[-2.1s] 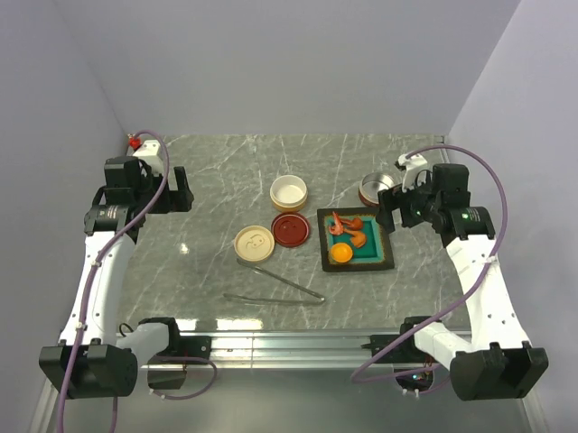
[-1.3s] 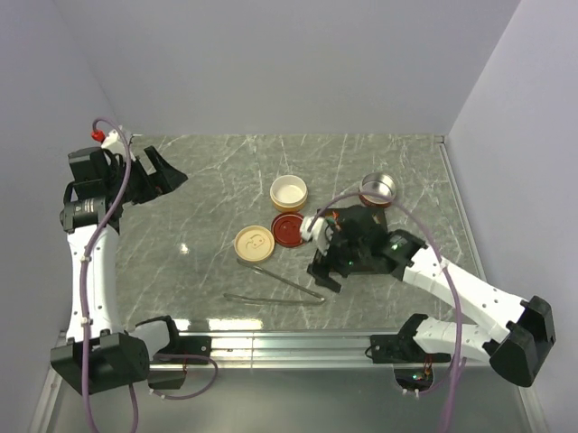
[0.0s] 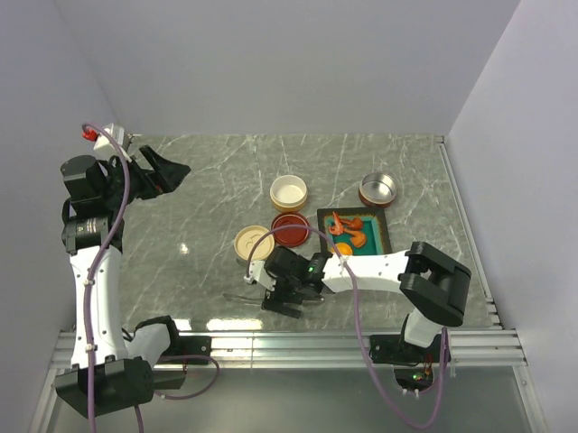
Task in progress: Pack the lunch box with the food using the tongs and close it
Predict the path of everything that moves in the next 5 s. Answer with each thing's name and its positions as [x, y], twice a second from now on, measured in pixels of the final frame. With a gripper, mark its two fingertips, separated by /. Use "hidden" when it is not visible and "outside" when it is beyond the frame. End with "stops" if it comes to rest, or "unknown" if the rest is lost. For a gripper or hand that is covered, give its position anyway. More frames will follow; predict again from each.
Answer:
metal tongs: [275, 288] [270, 290] [272, 285] [276, 272] [292, 249] [289, 244] [284, 243] [284, 243] [284, 242] [284, 242] [294, 236]
robot's left gripper: [164, 173]/[188, 167] [165, 172]/[188, 165] [164, 175]/[188, 167] [168, 176]/[191, 170] [190, 184]/[213, 204] [241, 212]/[247, 248] [263, 227]/[264, 256] [266, 228]/[267, 250] [267, 231]/[268, 247] [268, 234]/[268, 247] [261, 215]/[267, 248]
robot's right gripper: [285, 311]/[290, 282] [274, 307]/[278, 284] [275, 299]/[278, 284] [282, 279]/[286, 263] [307, 251]/[313, 240] [287, 252]/[291, 246] [279, 248]/[282, 244] [278, 249]/[280, 246] [276, 249]/[278, 246] [276, 250]/[278, 246] [285, 244]/[287, 241]

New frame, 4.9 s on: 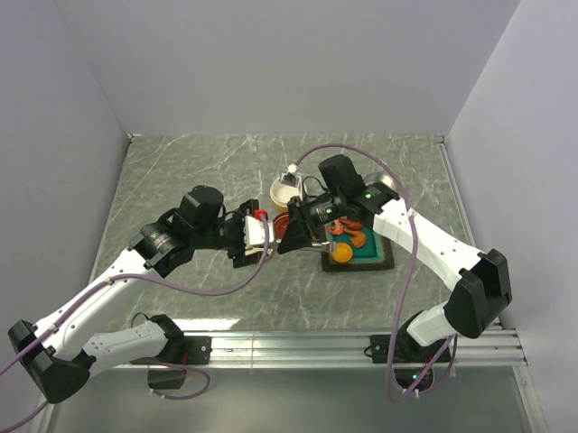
metal tongs: [284, 242] [324, 219] [377, 231] [390, 245] [388, 250] [388, 253] [388, 251] [388, 250] [387, 251] [385, 240] [375, 206]
round orange food piece: [341, 253] [341, 253] [341, 253] [341, 253] [341, 253] [342, 253] [341, 253] [340, 253] [339, 253] [334, 241] [323, 199]
robot's left gripper: [265, 222]/[269, 254] [232, 184]/[251, 214] [222, 190]/[243, 211] [224, 195]/[243, 216] stops
robot's right gripper: [278, 250]/[280, 246] [325, 228]/[330, 224] [376, 238]/[383, 234] [389, 251]/[396, 249] [387, 256]/[394, 254] [385, 258]/[393, 257] [387, 255]/[394, 254] [387, 255]/[394, 253] [386, 256]/[392, 256] [385, 247]/[388, 247] [374, 207]/[377, 207]

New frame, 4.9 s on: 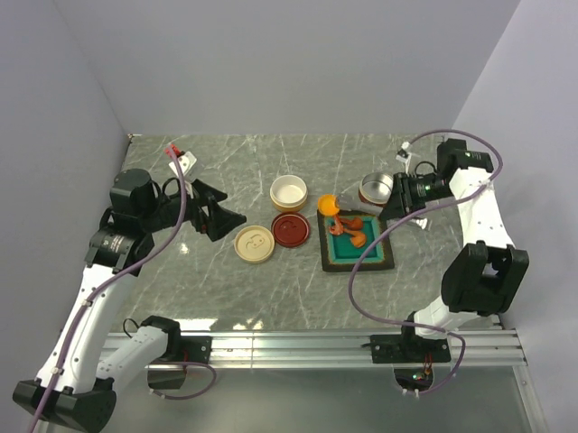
metal tongs: [380, 212] [350, 180] [339, 183] [330, 188] [322, 194] [322, 195] [349, 192] [380, 188] [399, 233] [396, 233] [388, 237]
round orange food piece: [328, 205] [303, 171] [296, 176] [290, 184] [285, 192] stops
robot's left gripper: [227, 196]/[246, 217] [224, 192]/[245, 208] [222, 187]/[245, 200] [221, 185]/[244, 196] [221, 184]/[244, 196] [221, 183]/[244, 195] [221, 183]/[243, 195] [222, 187]/[244, 201] stops
robot's right gripper: [379, 217]/[382, 217] [344, 182]/[348, 182] [329, 188]/[333, 188] [326, 194]/[330, 194] [320, 201]/[324, 200] [319, 202]/[324, 201] [319, 191]/[327, 190] [371, 193]/[380, 190] [393, 240]/[403, 238] [392, 239]/[403, 236] [385, 245]/[396, 242]

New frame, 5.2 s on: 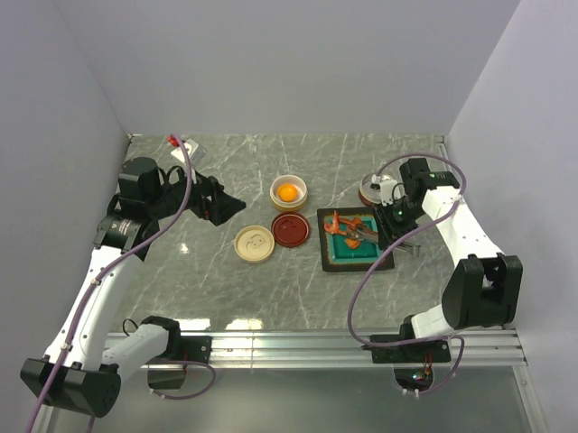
metal tongs: [382, 240] [382, 241] [389, 228] [401, 202] [408, 186] [407, 187] [405, 190] [400, 190] [401, 189] [400, 186] [395, 182]
orange chicken wing: [352, 239] [351, 240] [356, 227] [369, 200] [381, 183] [381, 185] [381, 188] stops
robot's right gripper: [380, 248]/[390, 244] [381, 247]/[388, 244] [387, 236]/[394, 234] [406, 192]/[413, 191] [408, 191]/[416, 190] [407, 196]/[414, 195] [407, 195]/[415, 194] [402, 196]/[409, 194] [402, 194]/[413, 190] [401, 192]/[414, 187] [389, 194]/[401, 188]

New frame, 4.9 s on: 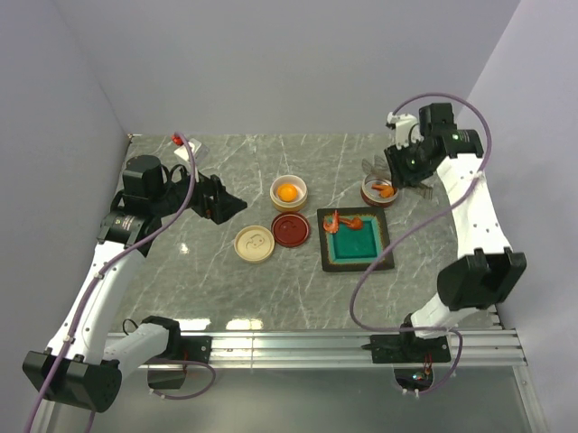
metal tongs: [397, 179] [377, 205] [381, 216] [383, 225] [383, 227] [375, 229] [372, 231] [374, 236] [386, 226] [383, 233] [376, 234]
reddish-brown chicken drumstick: [353, 223] [353, 223] [352, 224] [345, 231] [342, 233] [342, 233] [341, 232] [344, 234] stops
robot's right gripper: [392, 186]/[404, 181] [375, 215]/[384, 208] [383, 222]/[391, 217] [381, 235]/[389, 231] [379, 234]/[389, 228] [374, 238]/[385, 231] [373, 241]/[382, 234] [375, 244]/[382, 238] [385, 234]/[390, 231] [383, 240]/[391, 235] [375, 242]/[384, 235]

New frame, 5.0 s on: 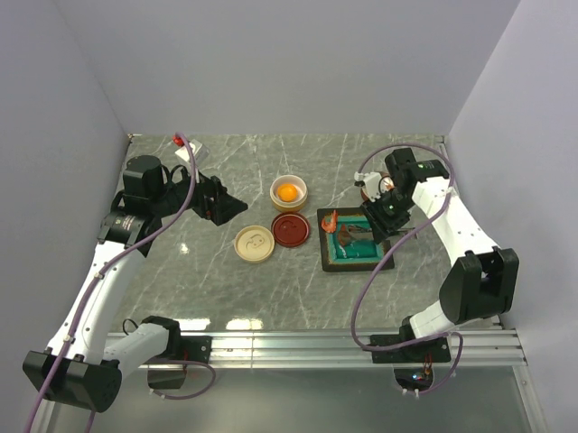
metal tongs: [377, 234] [373, 233] [371, 233] [370, 233] [374, 229] [394, 202] [405, 186] [405, 187] [403, 189] [404, 185] [408, 169]
reddish-brown chicken drumstick: [344, 236] [343, 235] [343, 235] [342, 234] [346, 227] [364, 196] [376, 179] [377, 184] stops
robot's right gripper: [376, 242]/[385, 235] [372, 242]/[381, 234] [371, 243]/[381, 234] [372, 242]/[379, 236] [373, 240]/[379, 234] [388, 218]/[395, 214] [407, 187]/[415, 186] [405, 193]/[412, 192] [402, 196]/[410, 196] [400, 196]/[411, 194] [404, 175]/[416, 173]

